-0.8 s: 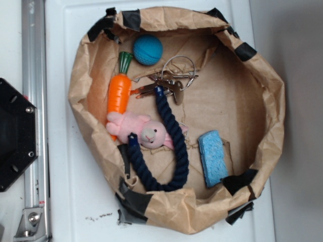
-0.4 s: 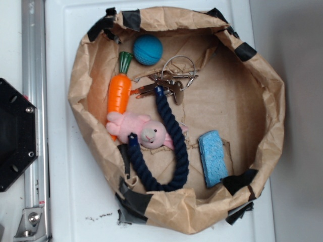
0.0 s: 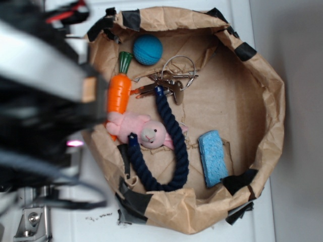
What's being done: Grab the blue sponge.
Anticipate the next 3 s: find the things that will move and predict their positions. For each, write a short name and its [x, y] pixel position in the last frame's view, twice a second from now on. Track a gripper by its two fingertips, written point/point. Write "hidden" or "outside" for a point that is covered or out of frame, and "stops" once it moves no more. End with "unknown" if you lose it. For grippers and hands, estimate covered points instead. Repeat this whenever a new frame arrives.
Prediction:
blue sponge: [213, 158] [213, 158] [213, 158] [218, 158] [215, 150] [213, 142] [211, 134]
navy rope: [163, 147] [163, 147] [163, 147] [162, 147] [160, 146] [158, 145] [155, 144]
black robot gripper: [101, 93]/[63, 101] [205, 112]/[159, 122] [225, 132]/[184, 137] [232, 154]/[207, 153] [229, 147]/[205, 146] [226, 140]/[202, 140] [222, 133]/[200, 134]

